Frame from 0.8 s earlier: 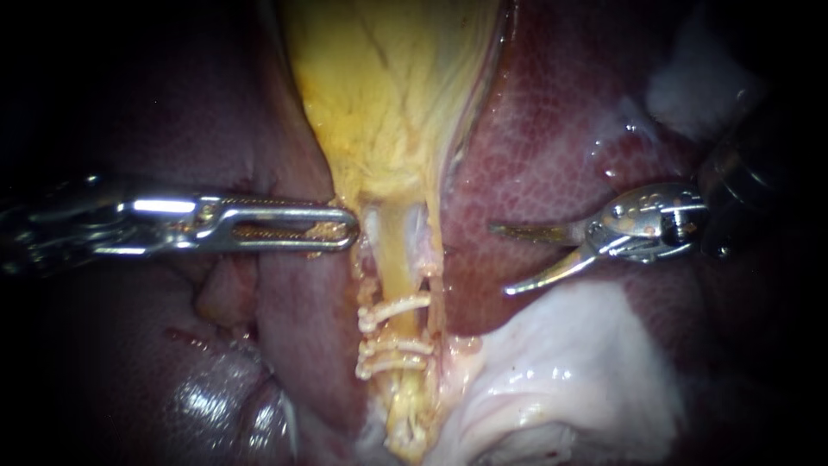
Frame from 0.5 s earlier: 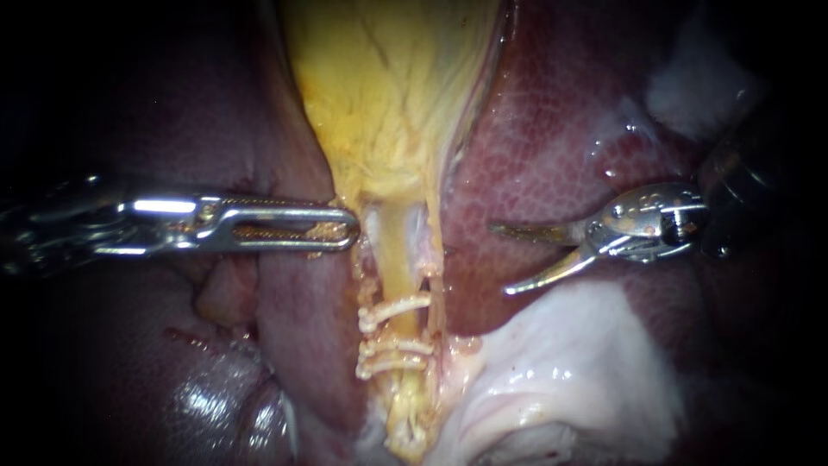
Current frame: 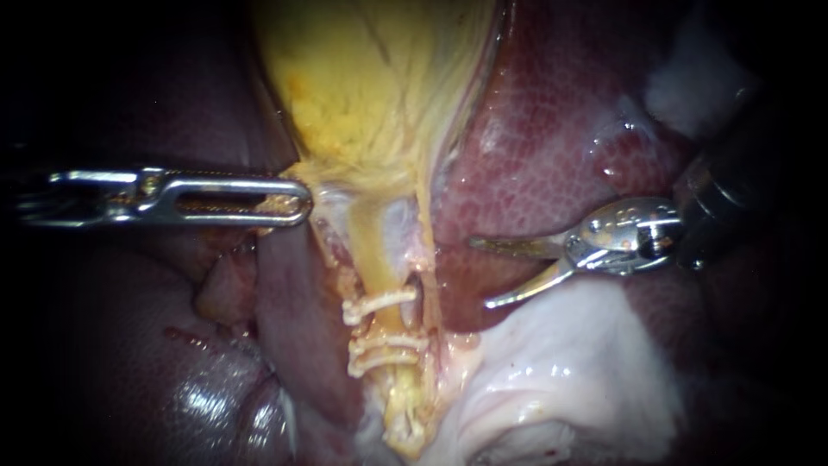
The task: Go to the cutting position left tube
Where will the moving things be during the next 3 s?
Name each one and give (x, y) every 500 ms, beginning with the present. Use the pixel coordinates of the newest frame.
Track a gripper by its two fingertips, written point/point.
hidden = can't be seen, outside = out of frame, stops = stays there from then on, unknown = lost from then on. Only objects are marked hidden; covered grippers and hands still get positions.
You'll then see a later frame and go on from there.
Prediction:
yellow duct with white clips: (389, 315) (383, 315) (375, 315) stops
left gripper: (312, 206)/(308, 198) (295, 208)/(291, 201) (284, 209)/(281, 201) (279, 207)/(275, 199) (283, 199)/(279, 193) (295, 191)/(291, 185) (304, 185)/(300, 179)
right gripper: (468, 242)/(485, 306) (418, 281)/(433, 342) (401, 294)/(403, 352) (386, 301)/(378, 356) (373, 301)/(359, 350) (361, 305)/(340, 354) (352, 308)/(326, 357)

